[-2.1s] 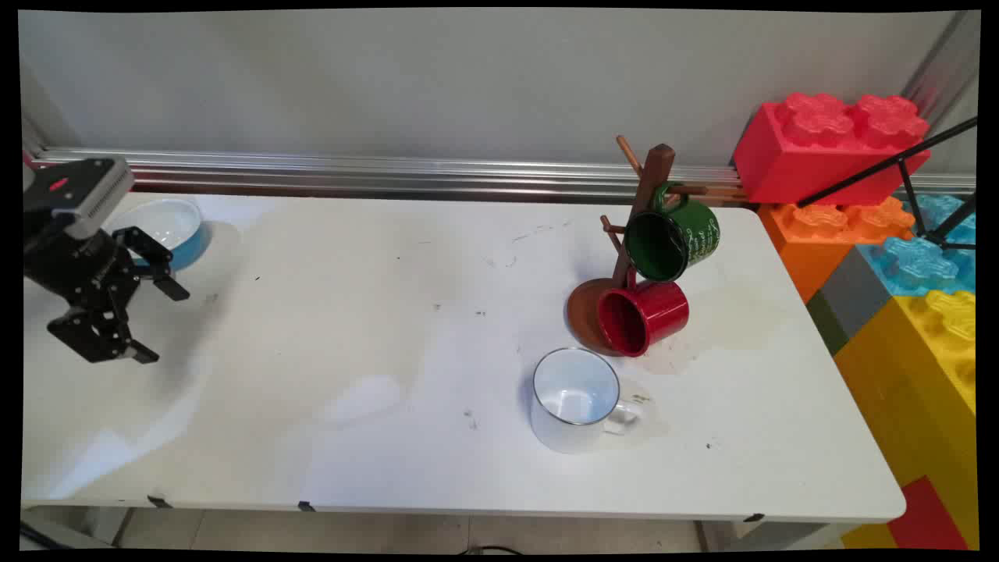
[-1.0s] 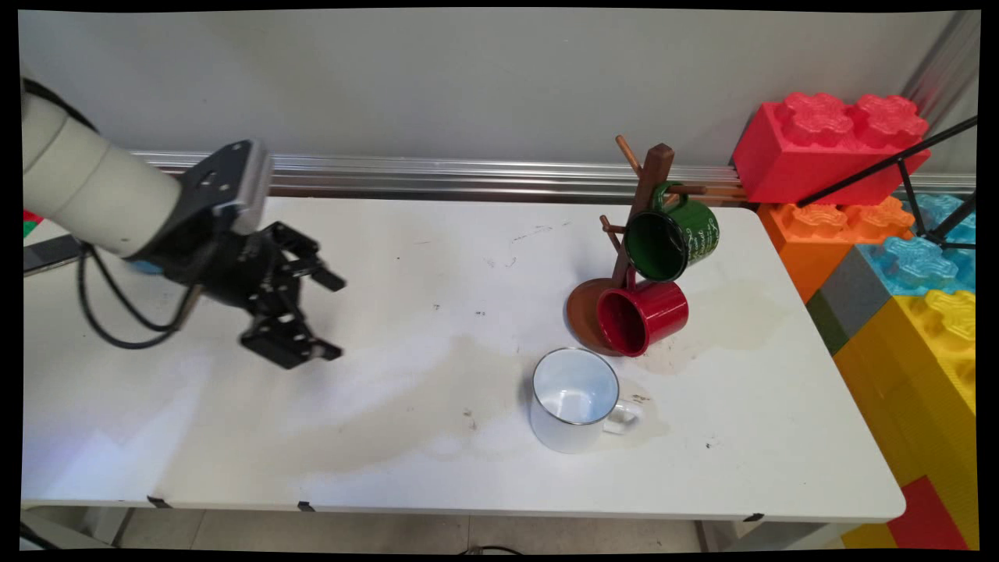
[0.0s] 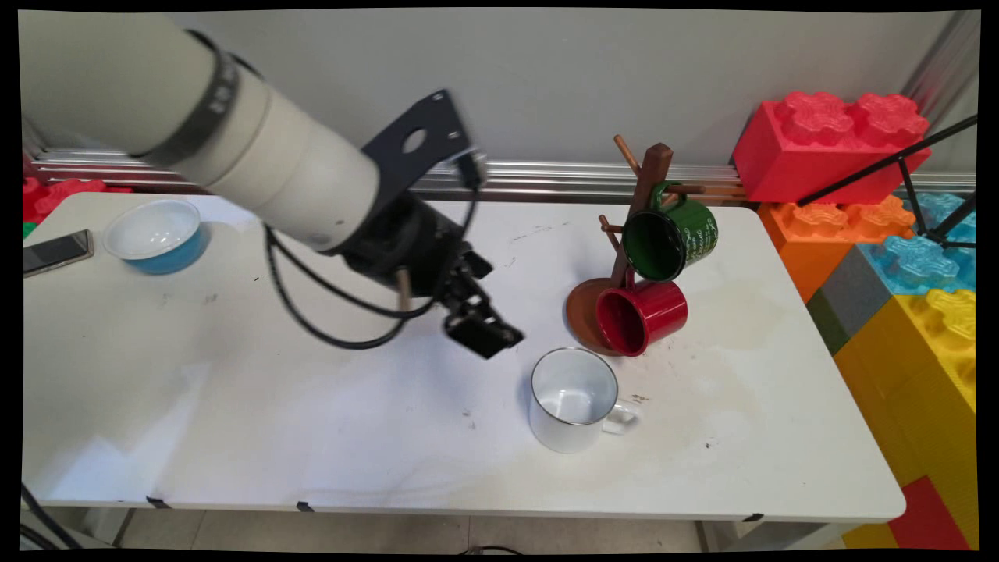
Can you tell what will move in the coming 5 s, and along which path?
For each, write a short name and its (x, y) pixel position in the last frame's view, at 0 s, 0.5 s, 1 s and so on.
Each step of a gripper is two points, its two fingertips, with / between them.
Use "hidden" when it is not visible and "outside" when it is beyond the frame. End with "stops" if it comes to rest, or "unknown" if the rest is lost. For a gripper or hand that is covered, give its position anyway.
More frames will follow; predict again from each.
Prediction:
robot gripper: (490, 269)/(521, 337) (572, 241)/(611, 295) (623, 226)/(665, 270) (646, 221)/(690, 262) (663, 216)/(705, 254) (674, 212)/(716, 249) (687, 207)/(731, 242) (697, 203)/(742, 236) (701, 204)/(745, 235) (702, 210)/(742, 236) (705, 220)/(727, 234)

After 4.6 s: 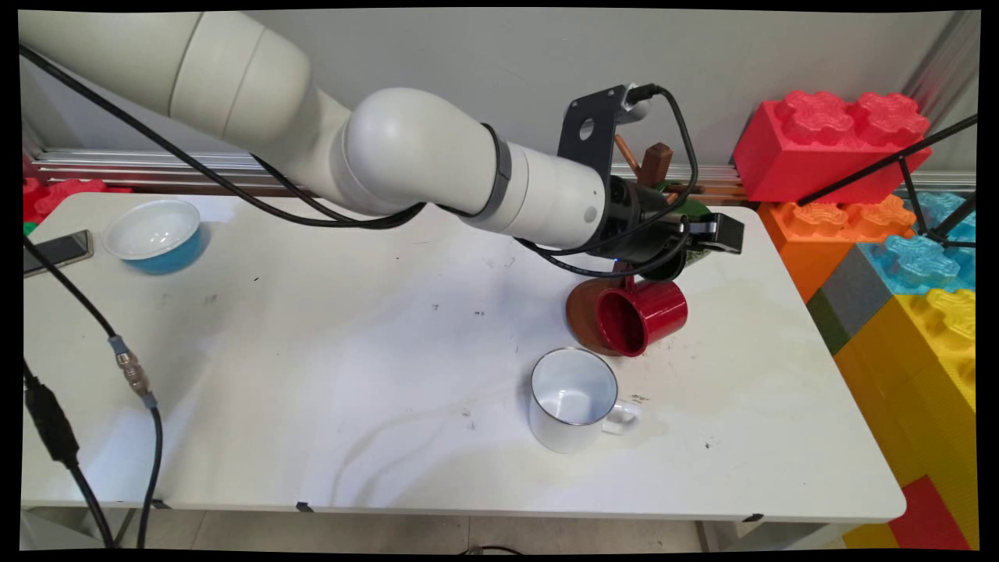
green mug: (673, 237) (675, 235) (677, 233) (681, 232) (693, 231) (712, 235) (728, 244) (725, 256) (701, 259) (677, 249) (639, 241)
robot gripper: (704, 214)/(738, 236) (706, 222)/(724, 233) (707, 228)/(713, 231) (711, 227)/(717, 230) (725, 225)/(731, 228) (746, 229)/(752, 232) (763, 238)/(771, 241) (761, 252)/(769, 255) (732, 263)/(740, 267) (705, 262)/(711, 267) (659, 262)/(665, 270)

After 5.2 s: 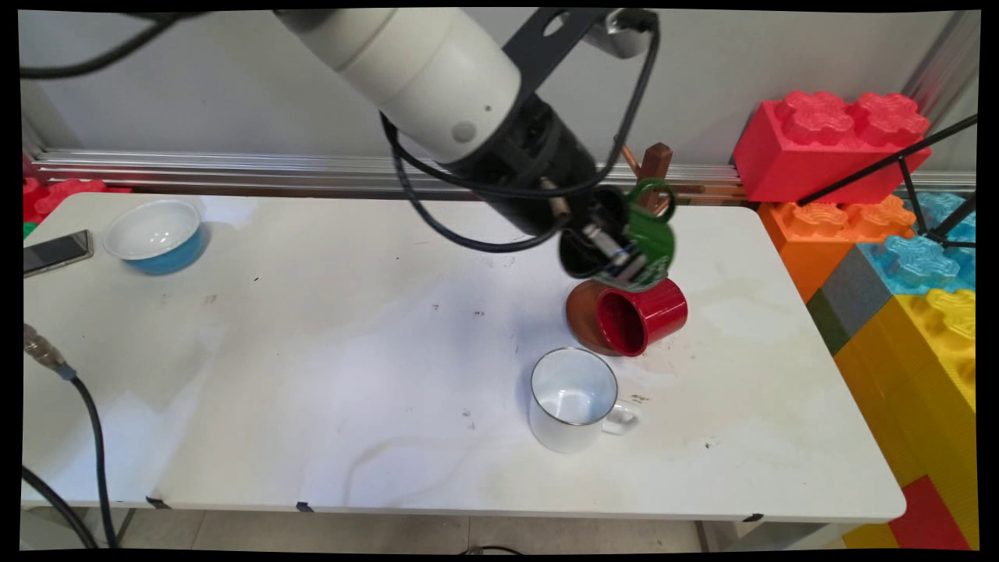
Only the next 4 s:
green mug: (618, 239) (539, 239) (501, 259) (465, 281) (429, 303) (426, 327) (427, 345) (430, 360) (433, 374)
robot gripper: (635, 264)/(640, 272) (551, 267)/(552, 276) (507, 285)/(508, 294) (466, 304)/(466, 313) (425, 323)/(425, 333) (423, 347)/(423, 356) (425, 364)/(425, 373) (428, 377)/(428, 387) (432, 391)/(432, 401)

